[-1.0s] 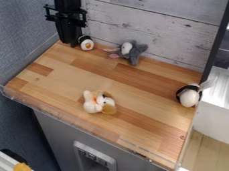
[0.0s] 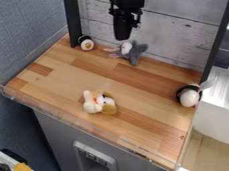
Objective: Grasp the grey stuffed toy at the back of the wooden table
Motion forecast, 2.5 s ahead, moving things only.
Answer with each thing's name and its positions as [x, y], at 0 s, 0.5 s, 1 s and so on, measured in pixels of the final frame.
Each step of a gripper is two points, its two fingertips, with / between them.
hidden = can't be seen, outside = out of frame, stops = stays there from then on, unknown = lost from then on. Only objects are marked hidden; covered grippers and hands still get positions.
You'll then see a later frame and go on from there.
black robot gripper: [122, 40]/[128, 31] [127, 36]/[133, 28] [124, 47]/[130, 39] [120, 61]/[126, 53] [120, 64]/[126, 57] [120, 67]/[125, 60]

